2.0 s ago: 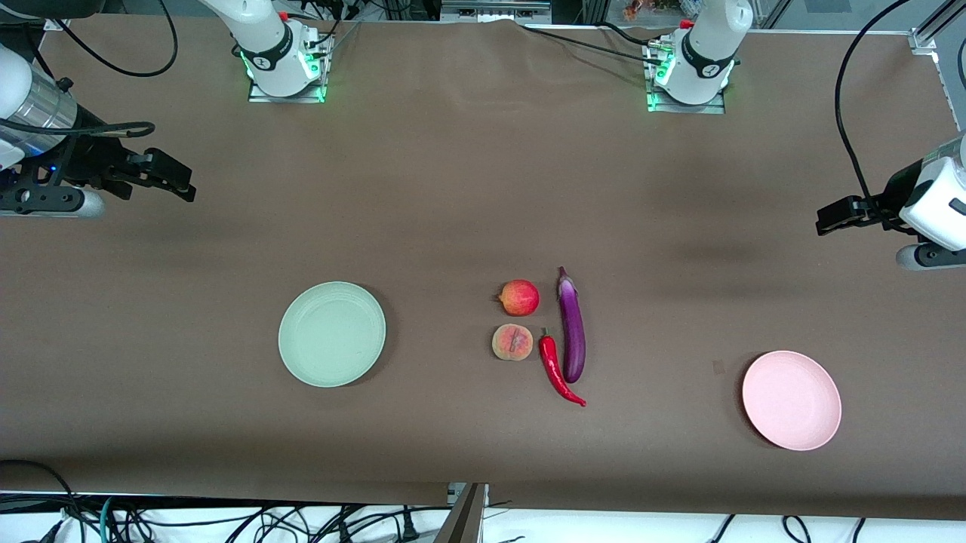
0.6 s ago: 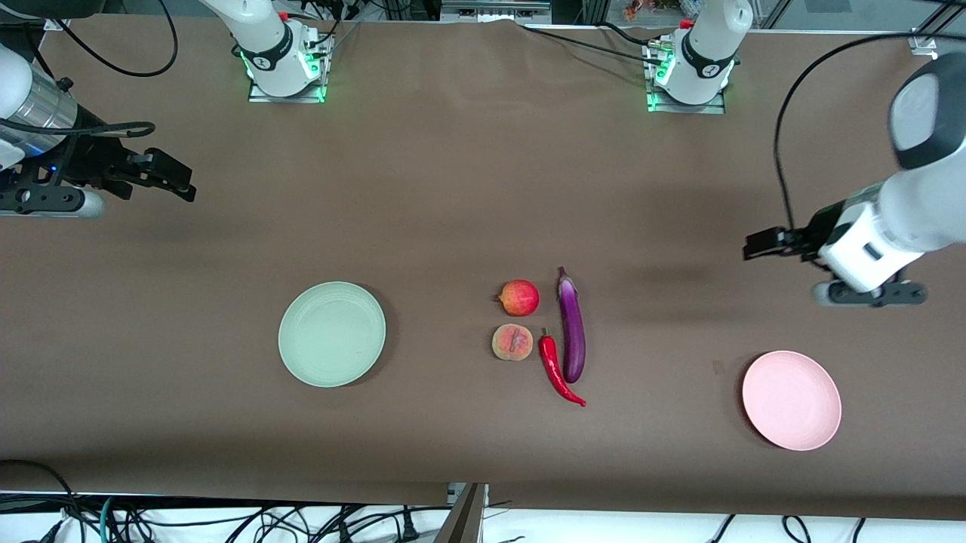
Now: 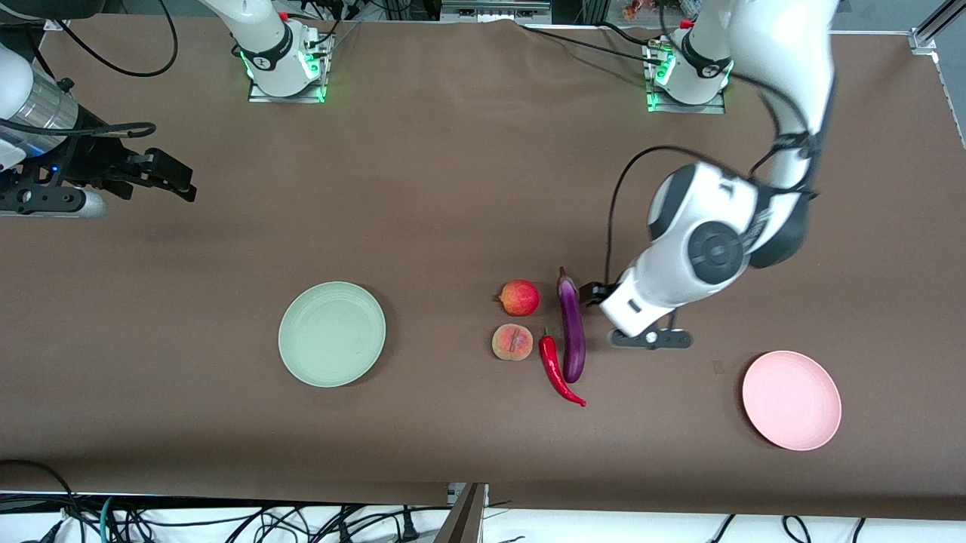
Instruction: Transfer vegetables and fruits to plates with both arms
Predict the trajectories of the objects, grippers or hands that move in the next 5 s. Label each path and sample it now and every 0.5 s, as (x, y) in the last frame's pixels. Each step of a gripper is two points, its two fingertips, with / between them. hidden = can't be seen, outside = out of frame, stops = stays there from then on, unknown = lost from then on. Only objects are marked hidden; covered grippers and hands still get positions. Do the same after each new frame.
purple eggplant: (572, 326) (572, 326) (588, 334) (604, 343) (620, 351) (679, 356) (738, 362) (795, 367) stops
robot's left gripper: (589, 301)/(634, 303) (565, 328)/(606, 331) (558, 331)/(597, 334) (560, 331)/(583, 334) (612, 353)/(629, 356) (734, 370)/(751, 374) (779, 368)/(797, 371) (786, 371)/(803, 373) (783, 376)/(807, 378) (775, 377)/(802, 379) (749, 374)/(785, 377)

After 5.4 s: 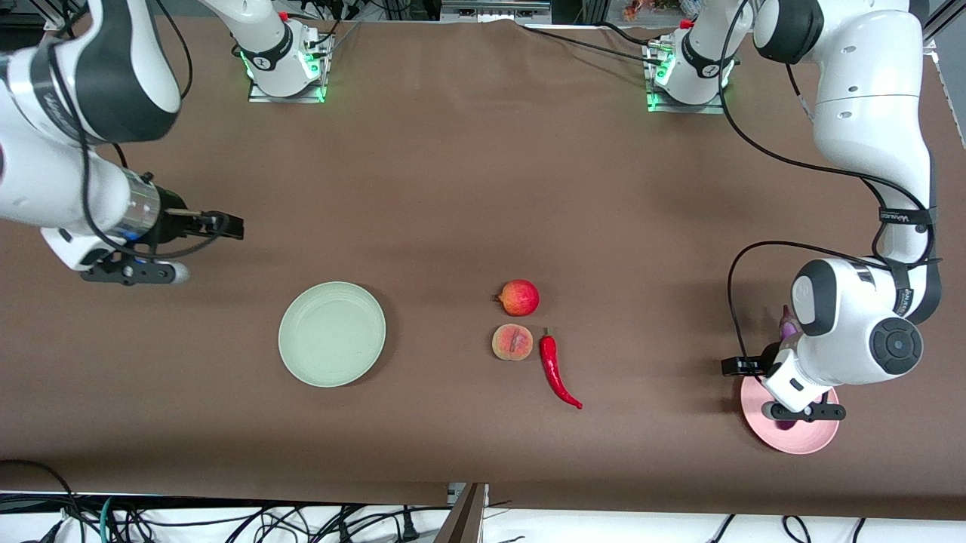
red chili pepper: (555, 373) (555, 373) (555, 373) (555, 373) (555, 373) (555, 373) (555, 373) (555, 373) (555, 373) (582, 378) (652, 390)
peach: (512, 342) (512, 342) (512, 342) (512, 342) (512, 342) (511, 343) (505, 348) (438, 345) (371, 343) (328, 345) (320, 355)
robot's left gripper: (724, 371)/(760, 371) (720, 371)/(758, 371) (711, 370)/(754, 371) (703, 368)/(746, 370) (654, 368)/(696, 363) (641, 371)/(683, 365) (612, 373)/(654, 364) (566, 365)/(605, 356) (530, 352)/(569, 345) (531, 359)/(559, 355) (563, 374)/(577, 372)
robot's right gripper: (189, 232)/(240, 234) (264, 263)/(314, 264) (421, 311)/(464, 322) (462, 351)/(498, 361) (483, 350)/(517, 357) (492, 351)/(520, 357) (486, 358)/(514, 364) (409, 375)/(440, 382) (303, 364)/(331, 367) (303, 356)/(338, 360) (373, 324)/(409, 338)

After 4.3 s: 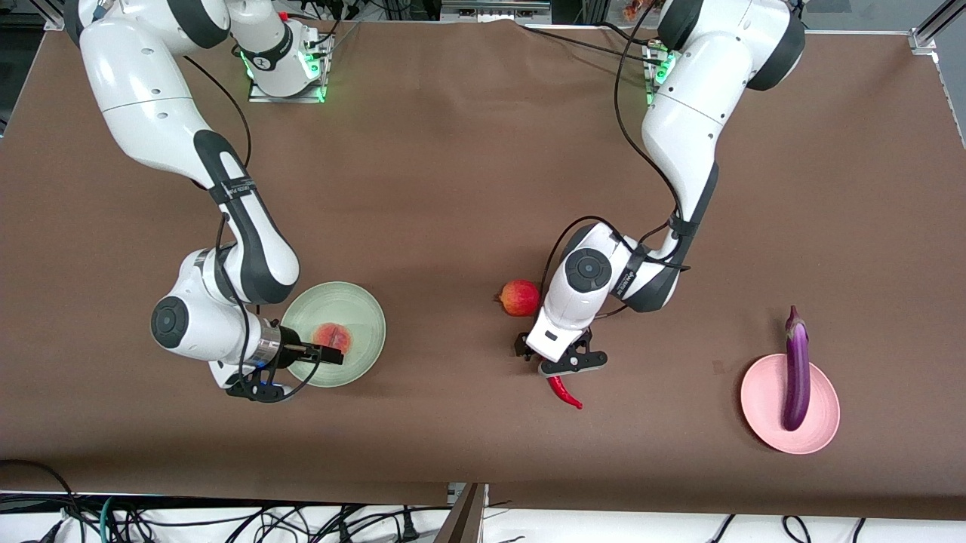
red chili pepper: (555, 373) (625, 385) (694, 398) (808, 396) (802, 412) (786, 413) (770, 411) stops
peach: (331, 341) (323, 351) (316, 361) stops
red pomegranate: (519, 297) (519, 297) (519, 297) (519, 297) (519, 297) (514, 305) (507, 313) (459, 319) (387, 322) (361, 322) (357, 320)
robot's left gripper: (525, 356)/(563, 350) (541, 363)/(554, 361) (642, 367)/(658, 368) (792, 363)/(808, 366) (785, 388)/(799, 390) (773, 389)/(791, 391) (764, 387)/(808, 394) (802, 342)/(849, 343) (860, 268)/(917, 263) (828, 226)/(889, 224) (822, 223)/(882, 220)
robot's right gripper: (305, 356)/(338, 360) (331, 341)/(367, 350) (444, 301)/(478, 320) (493, 267)/(515, 298) (501, 282)/(518, 315) (509, 288)/(527, 318) (507, 301)/(523, 326) (420, 321)/(445, 346) (339, 323)/(368, 341) (325, 324)/(360, 345) (260, 277)/(308, 292)

